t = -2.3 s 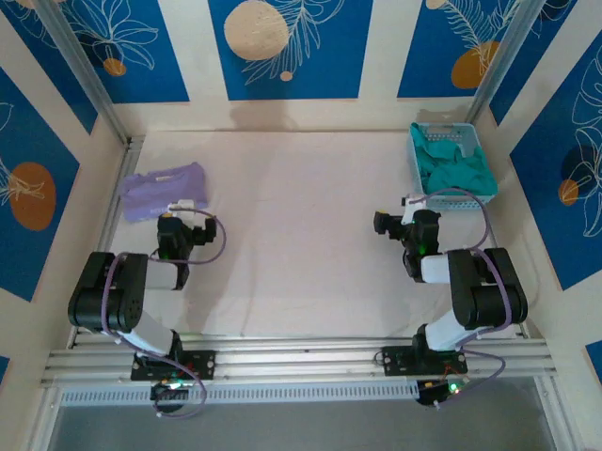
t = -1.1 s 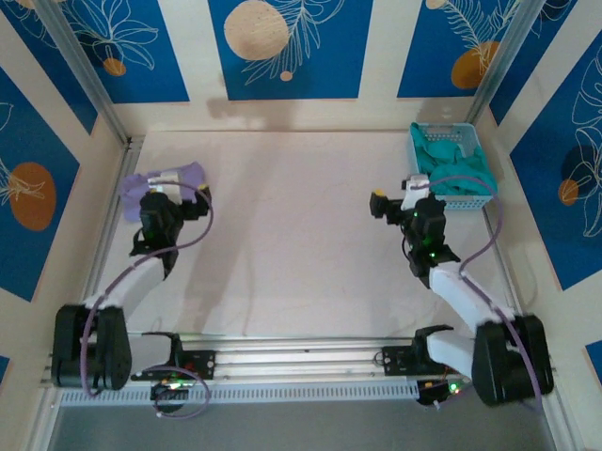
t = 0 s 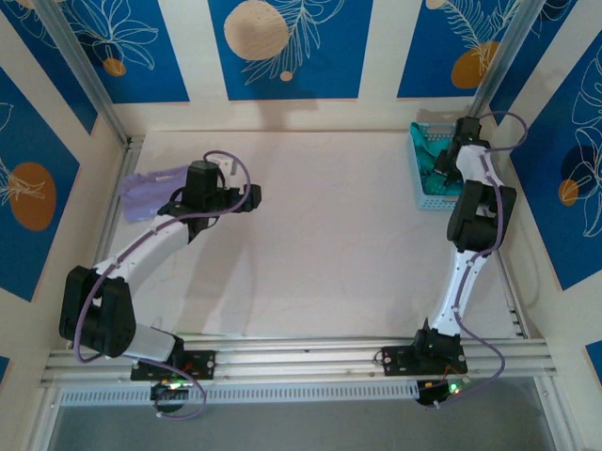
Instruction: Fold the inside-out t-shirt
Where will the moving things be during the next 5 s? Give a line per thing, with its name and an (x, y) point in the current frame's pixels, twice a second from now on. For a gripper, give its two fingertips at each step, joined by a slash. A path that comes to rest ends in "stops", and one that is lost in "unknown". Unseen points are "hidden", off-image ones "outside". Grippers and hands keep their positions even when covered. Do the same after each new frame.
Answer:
teal t-shirt: (449, 166) (406, 106) (328, 156) (295, 216) (294, 223) (295, 226) (305, 213) (315, 200) (305, 239) (301, 243) (297, 246)
robot's left gripper: (228, 189)/(257, 191) (219, 171)/(245, 170) (174, 187)/(206, 181) (232, 237)/(260, 238) (248, 243)/(270, 245) (242, 230)/(262, 230) (265, 212)/(265, 212) (253, 129)/(253, 129) (248, 180)/(248, 180) (246, 192)/(246, 192) (236, 184)/(236, 184)
robot's right gripper: (447, 172)/(448, 172) (440, 47)/(441, 47) (340, 84)/(341, 83) (344, 220)/(363, 220) (306, 247)/(323, 244) (299, 251)/(299, 251) (310, 211)/(311, 211) (360, 114)/(360, 113) (331, 188)/(341, 184) (296, 245)/(310, 238) (306, 202)/(306, 201)

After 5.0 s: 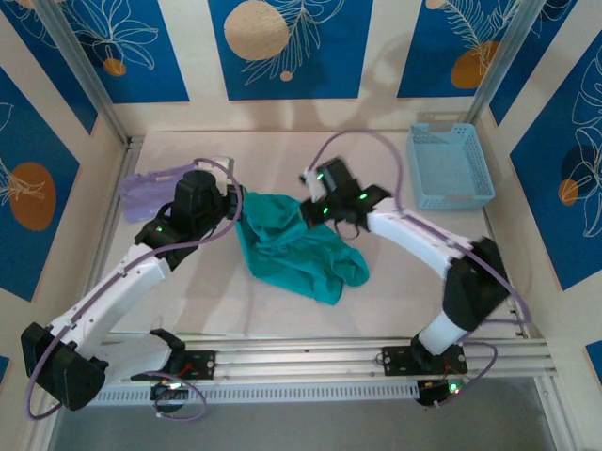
teal t-shirt: (297, 246) (302, 165) (284, 190) (286, 212) (288, 222) (290, 219) stops
robot's left gripper: (237, 186)/(237, 186) (192, 106)/(192, 106) (191, 123)/(191, 123) (172, 111)/(172, 111) (215, 62)/(216, 62) (219, 190)/(219, 190) (234, 255)/(251, 259) (310, 247)/(325, 264) (326, 264)/(326, 264) (323, 221)/(323, 222) (314, 218)/(314, 218)
robot's right gripper: (304, 210)/(304, 210) (390, 90)/(391, 89) (376, 129)/(377, 128) (407, 128)/(408, 127) (386, 47)/(387, 47) (376, 154)/(376, 154) (367, 227)/(367, 227) (369, 221)/(370, 221) (377, 223)/(378, 223) (344, 233)/(361, 223) (299, 269)/(305, 262)

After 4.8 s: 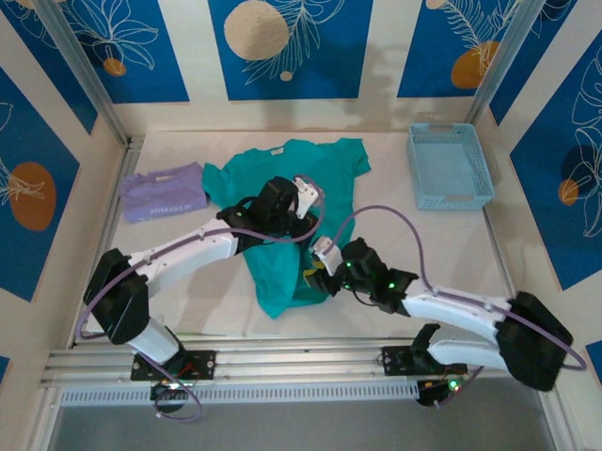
teal t-shirt: (288, 215) (291, 216) (290, 219) (290, 221) (279, 212) (296, 210) (284, 225) (297, 236) (302, 239) (313, 235) (319, 235)
robot's left gripper: (316, 222)/(317, 223) (312, 209)/(312, 210) (315, 209)/(316, 209) (325, 200)/(325, 200) (312, 171)/(312, 172) (268, 164)/(269, 164) (247, 187)/(247, 187) (232, 219)/(251, 216) (285, 224)/(296, 227) (266, 182)/(266, 182) (274, 213)/(289, 215)
robot's right gripper: (306, 272)/(313, 262) (286, 259)/(292, 252) (287, 227)/(298, 220) (284, 224)/(305, 213) (292, 223)/(292, 223) (290, 200)/(291, 200) (296, 184)/(296, 184) (316, 218)/(316, 217) (319, 214)/(320, 214) (322, 151)/(322, 151) (321, 201)/(321, 201)

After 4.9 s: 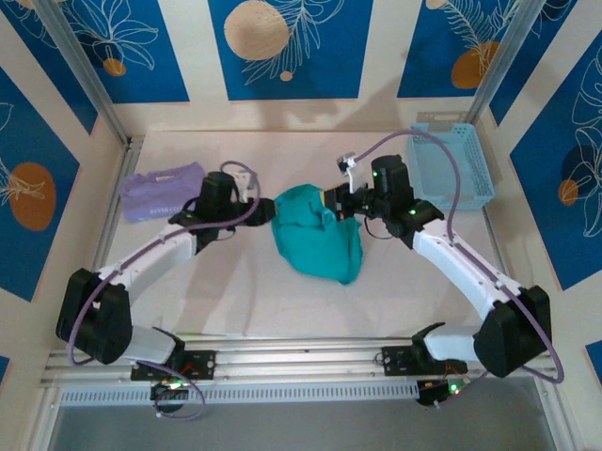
teal t-shirt: (319, 234) (320, 237) (300, 197) (297, 233) (299, 234) (304, 219) (309, 202) (323, 190) (334, 176) (317, 235) (315, 234)
robot's left gripper: (262, 207)/(274, 207) (296, 219)/(302, 221) (246, 181)/(246, 181) (247, 250)/(261, 251) (272, 223)/(287, 229) (289, 210)/(289, 210) (237, 117)/(237, 117) (267, 127)/(267, 127) (243, 139)/(243, 139) (249, 218)/(249, 218) (249, 218)/(249, 218)
robot's right gripper: (321, 193)/(322, 193) (320, 200)/(321, 199) (337, 170)/(338, 169) (338, 265)/(338, 264) (337, 267)/(337, 267) (336, 251)/(336, 251) (363, 171)/(364, 171) (377, 138)/(378, 138) (361, 116)/(362, 115) (319, 227)/(330, 223) (300, 257)/(315, 250)

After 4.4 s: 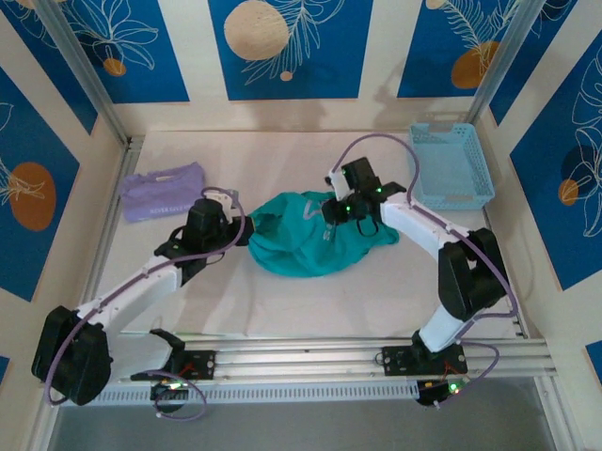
robot's left gripper: (251, 221)/(251, 221) (249, 217)/(249, 217) (236, 223)/(237, 223) (245, 227)/(267, 234) (276, 228)/(286, 234) (287, 196)/(287, 196) (295, 196)/(295, 196) (295, 197)/(295, 197) (295, 200)/(295, 200) (279, 190)/(279, 190) (244, 190)/(258, 191)
robot's right gripper: (325, 213)/(332, 211) (304, 257)/(320, 250) (312, 233)/(313, 233) (313, 229)/(314, 229) (318, 230)/(318, 229) (345, 202)/(346, 202) (350, 212)/(357, 209) (306, 243)/(311, 237) (299, 228)/(306, 221) (298, 214)/(299, 213) (299, 193)/(300, 193)

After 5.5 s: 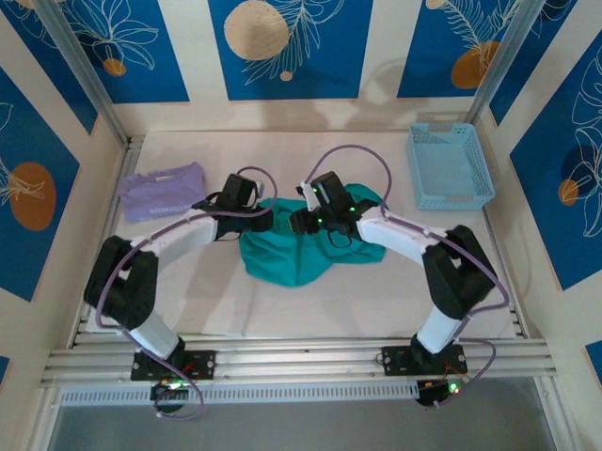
teal t-shirt: (308, 236) (315, 239) (322, 241) (327, 243) stops
robot's left gripper: (257, 219)/(269, 220) (263, 214)/(263, 214) (262, 176)/(262, 176) (271, 241)/(280, 244) (284, 231)/(298, 240) (310, 228)/(310, 228) (312, 221)/(312, 222) (311, 222)/(311, 222) (309, 222)/(309, 222) (301, 217)/(303, 219) (272, 215)/(284, 221)
robot's right gripper: (293, 221)/(305, 217) (297, 211)/(298, 210) (331, 165)/(332, 164) (322, 230)/(322, 230) (323, 239)/(323, 239) (339, 224)/(339, 223) (336, 233)/(346, 226) (312, 244)/(319, 238) (322, 233)/(322, 233) (325, 231)/(325, 231) (325, 226)/(325, 226)

